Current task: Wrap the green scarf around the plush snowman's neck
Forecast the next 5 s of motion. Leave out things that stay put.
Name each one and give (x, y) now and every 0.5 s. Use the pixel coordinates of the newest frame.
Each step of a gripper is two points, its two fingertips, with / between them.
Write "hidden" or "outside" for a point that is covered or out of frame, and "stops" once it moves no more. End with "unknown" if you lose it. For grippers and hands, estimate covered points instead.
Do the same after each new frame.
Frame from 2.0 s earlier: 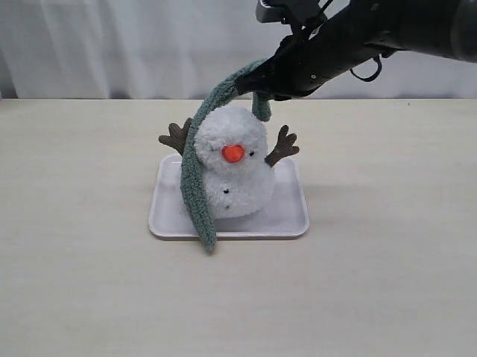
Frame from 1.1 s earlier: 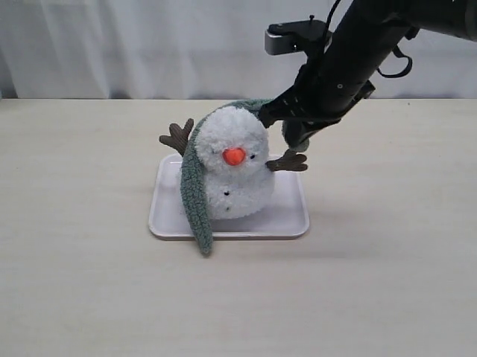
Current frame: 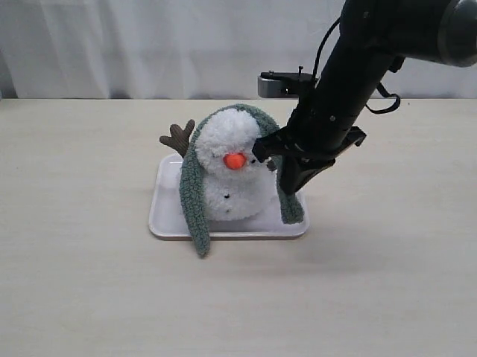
robot's right gripper: (283, 188)/(286, 187) (285, 215)/(287, 215) (264, 217)/(288, 210) (271, 120)/(277, 118) (261, 125)/(264, 124) (258, 135)/(261, 135) (223, 86)/(226, 86) (244, 105)/(247, 105) (307, 53)/(309, 52) (217, 98)/(220, 97) (214, 130)/(217, 129)

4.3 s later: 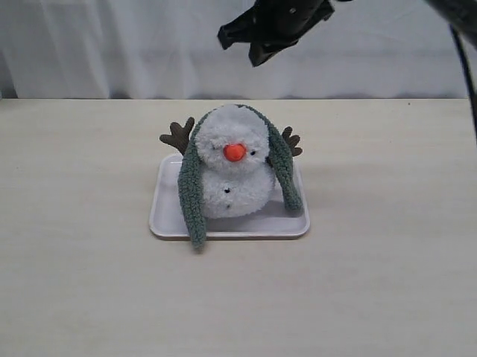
green scarf: (235, 177) (236, 179) (236, 181) (237, 183) (237, 183) (237, 183) (239, 183) (244, 182) (249, 182) (253, 186) (254, 192)
white plush snowman: (230, 162) (231, 163) (232, 164) (233, 164) (233, 164) (233, 164) (233, 164) (234, 165) (234, 165) (236, 168) (238, 171)
white rectangular tray: (230, 197) (230, 198) (231, 198) (232, 199) (232, 199) (232, 199) (232, 199) (232, 199) (232, 199) (236, 202) (239, 205)
robot's right gripper: (250, 64)/(252, 64) (214, 121)/(216, 120) (213, 133)/(215, 132) (162, 90)/(185, 86) (176, 204)/(208, 185) (171, 251)/(213, 230) (194, 235)/(217, 224) (207, 229)/(210, 227) (261, 209)/(263, 207) (284, 231)/(287, 228) (267, 237)/(270, 235)

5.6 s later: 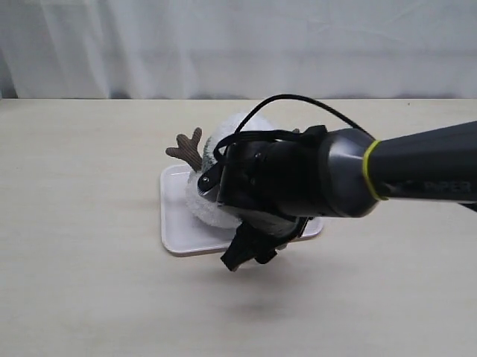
green scarf: (255, 193) (254, 193) (253, 193) (253, 193) (252, 193) (244, 196) (236, 201) (230, 203) (224, 206) (218, 211) (217, 213)
white plush snowman: (238, 171) (238, 171) (238, 171) (238, 171) (236, 169) (231, 172) (225, 176) (222, 176) (221, 178) (218, 182) (217, 183)
white rectangular tray: (239, 205) (239, 205) (239, 205) (239, 205) (239, 205) (234, 205) (227, 206) (224, 207) (223, 209) (221, 213) (219, 215)
robot's right gripper: (267, 244)/(298, 215) (283, 218)/(325, 199) (276, 199)/(310, 182) (294, 206)/(325, 185) (280, 194)/(308, 178) (284, 197)/(287, 195) (280, 218)/(283, 216) (274, 228)/(277, 228) (255, 218)/(258, 217) (229, 230)/(232, 230) (222, 242)/(236, 240)

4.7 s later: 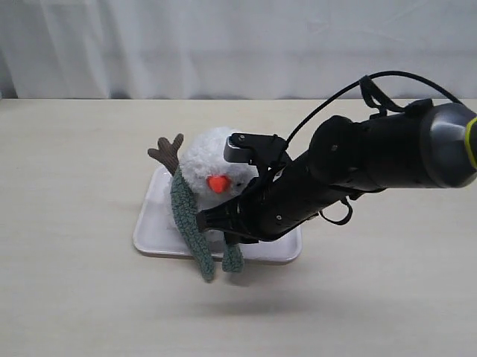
green scarf: (216, 213) (217, 213) (218, 213) (218, 213) (218, 213) (217, 213) (217, 217) (219, 220) (221, 222) (223, 224) (226, 226)
white plush snowman: (216, 184) (217, 183) (218, 181) (218, 180) (218, 179) (216, 182) (215, 186) (215, 188) (215, 190) (216, 194) (218, 196)
white rectangular tray: (219, 215) (219, 215) (219, 215) (219, 214) (219, 213) (217, 219) (217, 219) (216, 220) (216, 221) (216, 224) (218, 227)
robot's right gripper: (228, 238)/(231, 238) (212, 254)/(245, 249) (218, 281)/(253, 273) (195, 279)/(236, 264) (191, 260)/(232, 247) (204, 259)/(222, 253) (210, 267)/(213, 265) (202, 262)/(206, 260) (209, 273)/(213, 272) (224, 286)/(228, 285) (225, 284)/(229, 282)

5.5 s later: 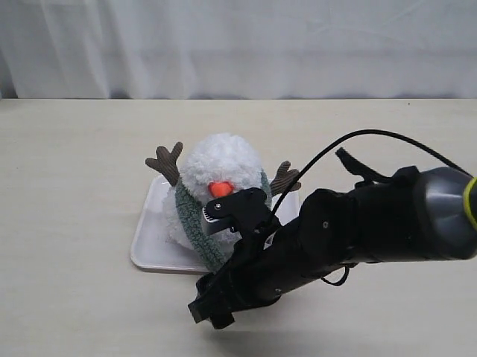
robot's right gripper: (200, 310)/(247, 283) outside/(247, 336) (190, 266)/(202, 258) (344, 314)/(344, 304) outside stops

